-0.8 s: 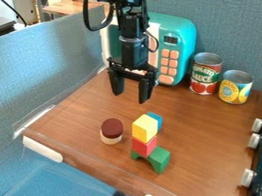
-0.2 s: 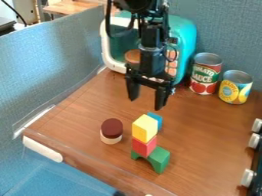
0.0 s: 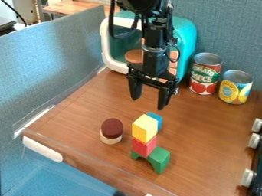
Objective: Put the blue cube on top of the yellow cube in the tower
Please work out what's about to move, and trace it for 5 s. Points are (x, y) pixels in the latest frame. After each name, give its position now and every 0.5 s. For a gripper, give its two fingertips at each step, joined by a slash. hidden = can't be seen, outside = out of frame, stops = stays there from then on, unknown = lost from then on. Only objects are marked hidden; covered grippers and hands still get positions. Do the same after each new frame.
blue cube: (153, 122) (153, 122) hidden hidden hidden (137, 41) (144, 72) (152, 100) (154, 107) (148, 113) (145, 114)
black robot gripper: (136, 100)/(161, 109) (135, 113)/(161, 124) (132, 126)/(158, 135) (129, 97)/(153, 105) (126, 69)/(149, 74) (124, 52)/(145, 56) (124, 82)/(145, 90) (133, 108)/(152, 117) (136, 114)/(154, 124) (130, 120)/(148, 130) (126, 121)/(145, 131)

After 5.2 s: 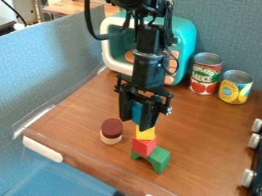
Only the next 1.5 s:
black robot gripper: (125, 121)/(144, 131) (122, 114)/(149, 126) (123, 80)/(151, 90) (108, 76)/(134, 85)

